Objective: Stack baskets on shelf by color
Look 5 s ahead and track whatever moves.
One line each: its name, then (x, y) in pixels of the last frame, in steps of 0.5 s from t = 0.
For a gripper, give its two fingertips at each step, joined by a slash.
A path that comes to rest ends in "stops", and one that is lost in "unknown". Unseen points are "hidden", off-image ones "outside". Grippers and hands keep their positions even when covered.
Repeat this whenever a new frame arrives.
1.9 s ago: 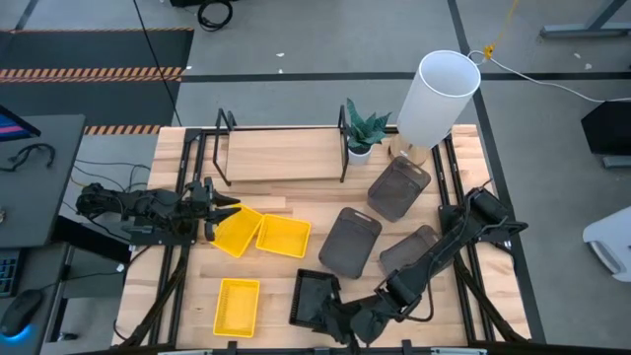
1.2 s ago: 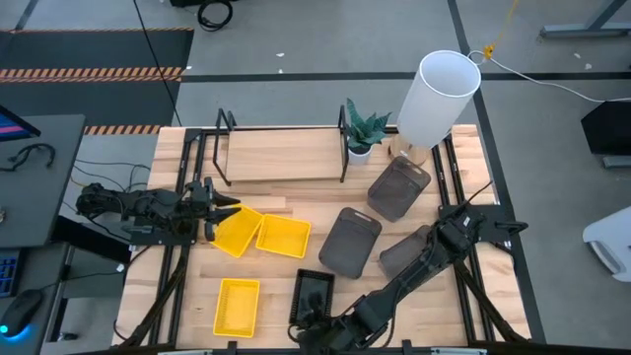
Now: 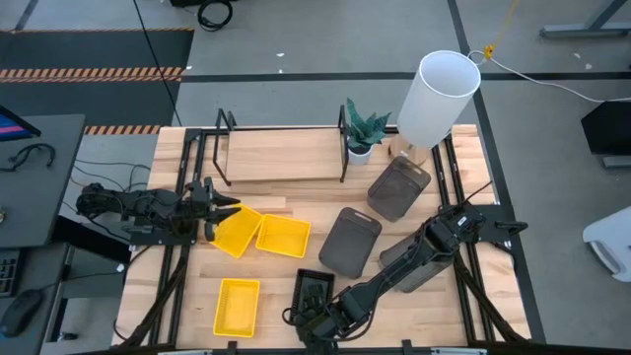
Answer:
small black basket: (312, 299) (311, 294) (306, 292) (299, 293) (297, 286) (296, 263) (295, 244) (302, 225) (311, 206) (314, 187) (316, 173)
robot's right gripper: (308, 332)/(304, 314) (310, 327)/(308, 313) (309, 321)/(308, 316) (307, 326)/(307, 324) (305, 321)/(304, 319) (305, 292)/(305, 291) (302, 270)/(302, 268) (306, 253)/(306, 252) (317, 233)/(317, 232) (315, 208)/(315, 207) (316, 191)/(316, 189)

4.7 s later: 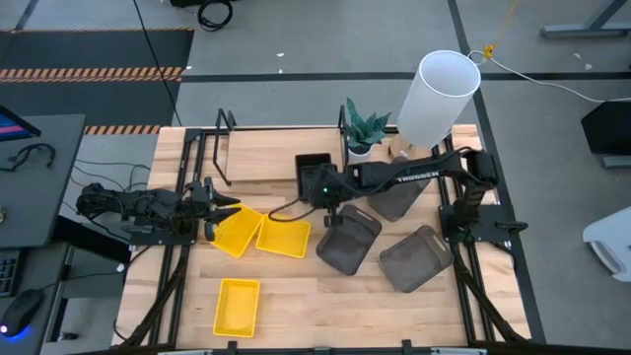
small black basket: (314, 177) (318, 169) (321, 160) (324, 152) stops
robot's right gripper: (315, 200)/(315, 199) (318, 185)/(318, 183) (319, 176)/(319, 174) (323, 172)/(323, 171) (322, 174)/(323, 170) (321, 174)/(322, 168) (310, 188)/(310, 181) (303, 212)/(303, 205) (297, 244)/(296, 236) (317, 234)/(317, 225) (353, 218)/(354, 210)

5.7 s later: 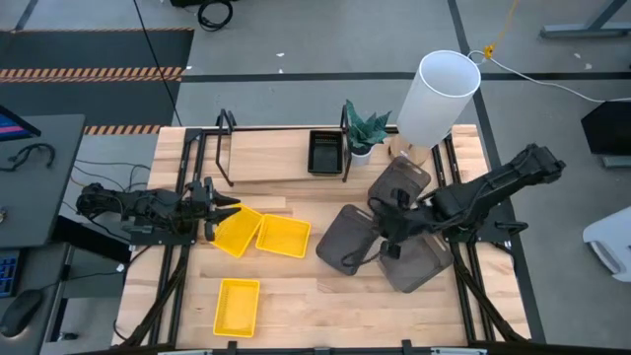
translucent gray basket: (349, 240) (349, 240) (349, 240) (349, 240) (349, 239) (347, 239) (344, 243) (342, 246) (346, 239) (359, 222) (366, 207)
robot's right gripper: (373, 229)/(374, 223) (362, 243)/(364, 236) (342, 261)/(343, 252) (333, 270)/(336, 255) (331, 272)/(335, 258) (331, 267)/(333, 262) (333, 275)/(333, 274) (336, 281)/(336, 281) (341, 271)/(341, 271) (353, 251)/(353, 251) (360, 242)/(360, 241)

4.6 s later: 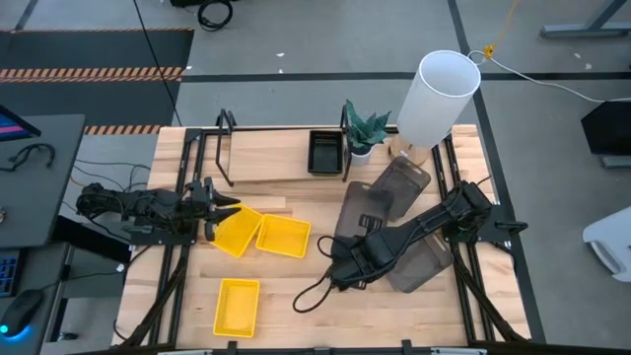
translucent gray basket: (362, 218) (367, 204) (400, 184) (409, 179) (403, 181) (395, 192) (380, 211) (376, 222) stops
translucent gray basket: (398, 188) (398, 188) (398, 188) (398, 188) (398, 189) (393, 194) (380, 212) (376, 223) stops
robot's right gripper: (356, 249)/(356, 249) (360, 239)/(360, 239) (387, 214)/(387, 214) (392, 202)/(392, 202) (385, 203)/(385, 203) (380, 215)/(380, 215) (364, 238)/(365, 235) (359, 260)/(362, 254) (381, 281)/(382, 274) (392, 288)/(390, 281) (397, 286)/(396, 281)

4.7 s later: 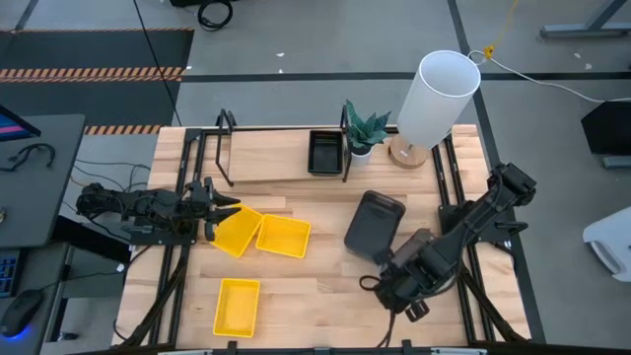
translucent gray basket: (418, 264) (418, 264) (419, 265) (426, 272) (428, 282) (421, 289) (415, 287) (409, 285) stops
robot's right gripper: (388, 295)/(385, 289) (415, 275)/(414, 270) (430, 273)/(428, 269) (445, 296)/(445, 295) (418, 305)/(418, 305) (402, 319)/(402, 319) (380, 302)/(380, 302) (374, 290)/(374, 290) (375, 296)/(367, 288) (379, 291)/(369, 283) (377, 287)/(368, 280)

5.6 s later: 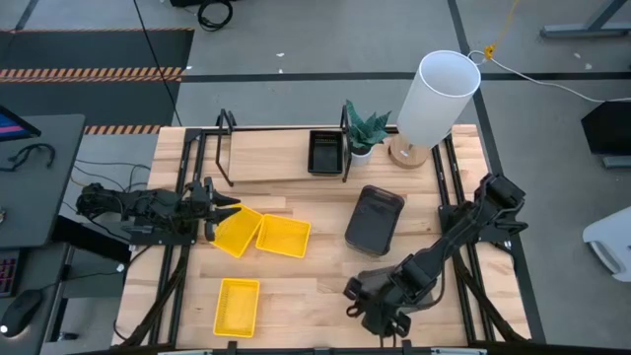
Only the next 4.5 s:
translucent gray basket: (396, 291) (396, 291) (397, 291) (398, 294) (393, 306) (379, 294) (359, 271) (344, 257) (352, 237) (374, 214)
robot's right gripper: (367, 327)/(357, 320) (366, 307)/(357, 299) (366, 301)/(356, 295) (365, 298)/(358, 295) (360, 295)/(360, 294) (354, 279)/(354, 279) (352, 252)/(352, 252) (360, 226)/(360, 226) (371, 208)/(371, 208) (394, 188)/(394, 188)

